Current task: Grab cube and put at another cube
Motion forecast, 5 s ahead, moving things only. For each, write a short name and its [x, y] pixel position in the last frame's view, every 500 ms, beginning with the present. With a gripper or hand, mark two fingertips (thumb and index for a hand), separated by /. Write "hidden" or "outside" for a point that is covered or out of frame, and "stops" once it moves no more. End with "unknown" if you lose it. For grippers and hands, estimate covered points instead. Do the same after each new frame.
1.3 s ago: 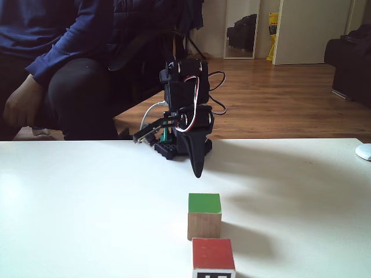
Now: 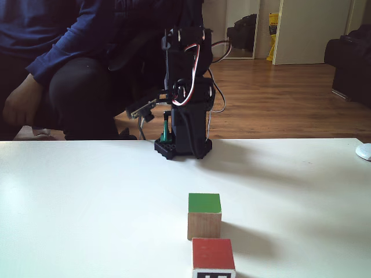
wooden cube with green top: [205, 217] [205, 217] [205, 217] [205, 217] [205, 217] [203, 216] [203, 209] [219, 182] [232, 187] [222, 208] [221, 216]
gripper: [197, 159]/[200, 158] [198, 157]/[202, 164] [202, 172]/[203, 194] [200, 195]/[198, 225] [207, 204]/[206, 234] [207, 211]/[207, 234] [205, 211]/[204, 228] [226, 175]/[227, 187] [237, 186]/[238, 201] [226, 203]/[223, 220] [230, 210]/[227, 229]

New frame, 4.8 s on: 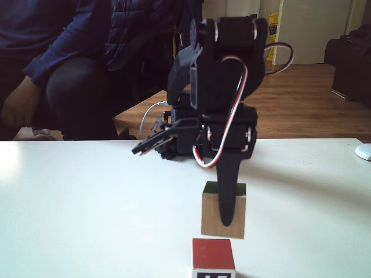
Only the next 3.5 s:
wooden cube with green top: [224, 210] [218, 225] [212, 228] [212, 233] stops
human hand: [4, 121]/[11, 126] [4, 121]/[11, 126] [4, 121]/[11, 126] [4, 121]/[11, 126] [4, 121]/[11, 126] [3, 118]/[8, 123] [1, 114]/[3, 120] outside
gripper: [230, 205]/[227, 222] [227, 219]/[224, 239] [219, 223]/[213, 242] [220, 223]/[211, 251] [238, 179]/[236, 202] [210, 66]/[210, 33] [188, 152]/[188, 150] [189, 177]/[189, 177]

